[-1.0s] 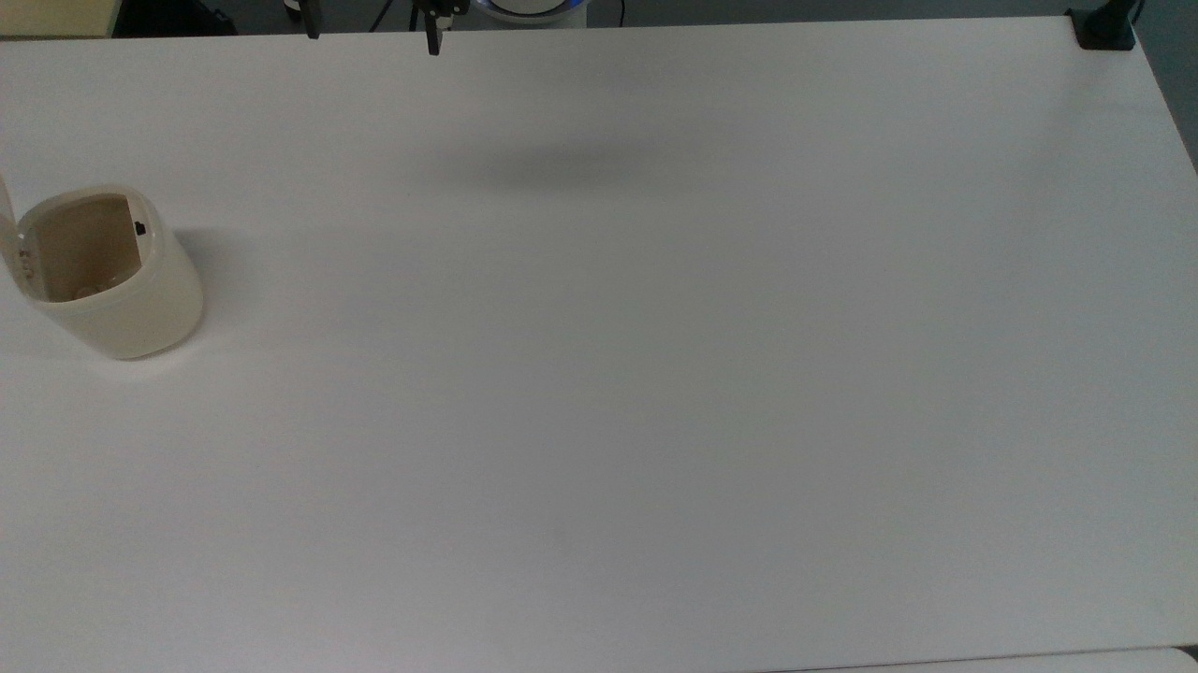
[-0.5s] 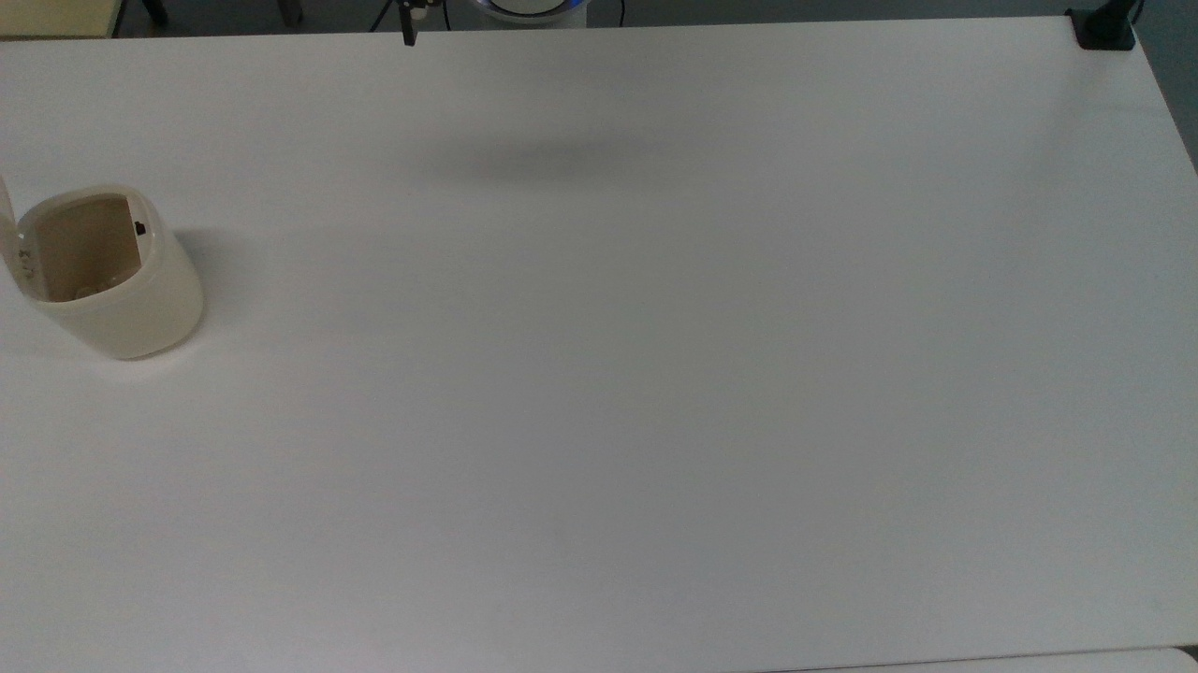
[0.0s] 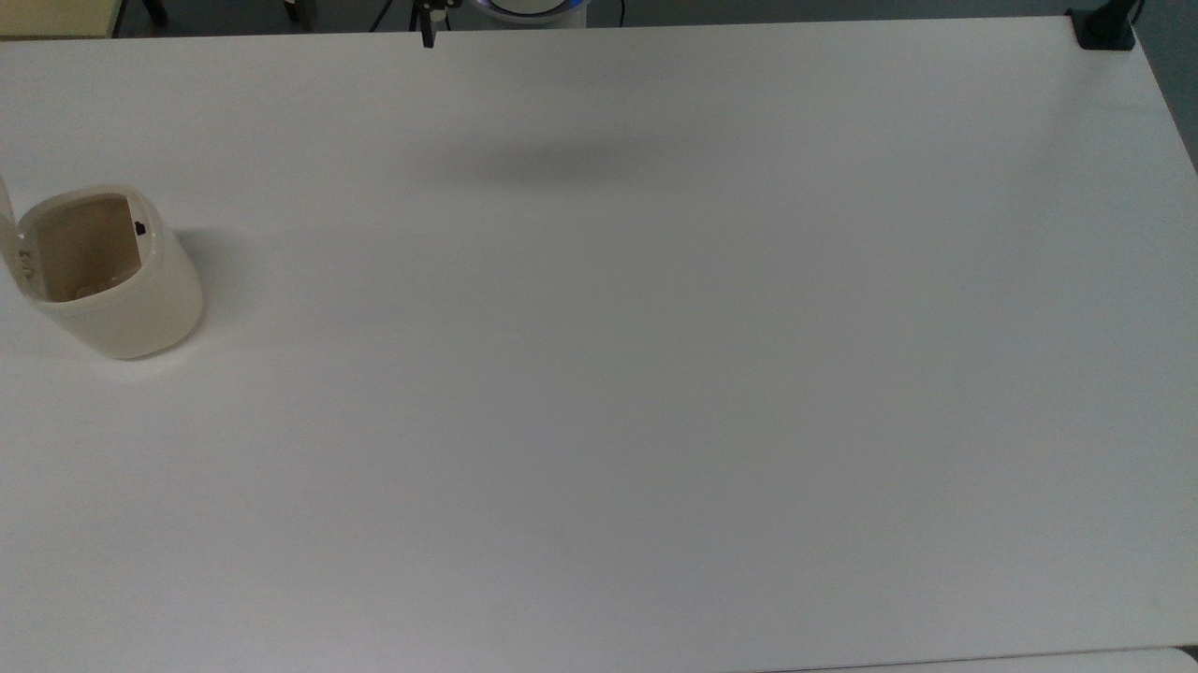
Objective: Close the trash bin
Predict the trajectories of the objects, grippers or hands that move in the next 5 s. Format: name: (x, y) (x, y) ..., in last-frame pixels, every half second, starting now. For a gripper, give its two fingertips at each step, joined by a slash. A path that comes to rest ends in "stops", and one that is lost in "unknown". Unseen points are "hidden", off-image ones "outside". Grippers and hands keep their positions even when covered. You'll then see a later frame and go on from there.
cream trash bin lid: (9, 232) (9, 232) (9, 232) (9, 232) (9, 232) (9, 232) (9, 232) (9, 232) (9, 232) (30, 233) (77, 243)
gripper: (317, 28)/(424, 43) (383, 46)/(489, 53) (415, 59)/(461, 62) (437, 62)/(438, 62) (333, 75)/(334, 75) (143, 114)/(144, 114) outside outside outside (26, 230)/(27, 230) (121, 239)/(122, 239)

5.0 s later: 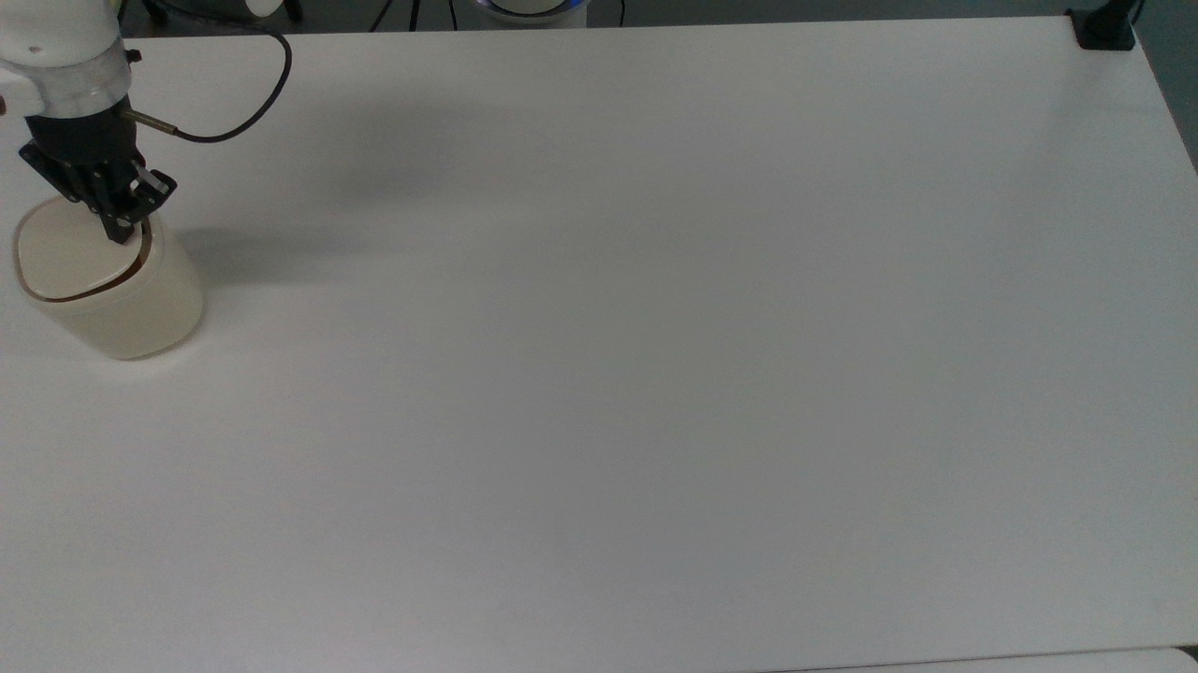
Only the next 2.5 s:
gripper: (122, 240)/(123, 240) (130, 246)/(131, 246) (131, 201)/(132, 201) (381, 197)/(382, 197) (482, 131)/(483, 132) (478, 97)/(504, 99)

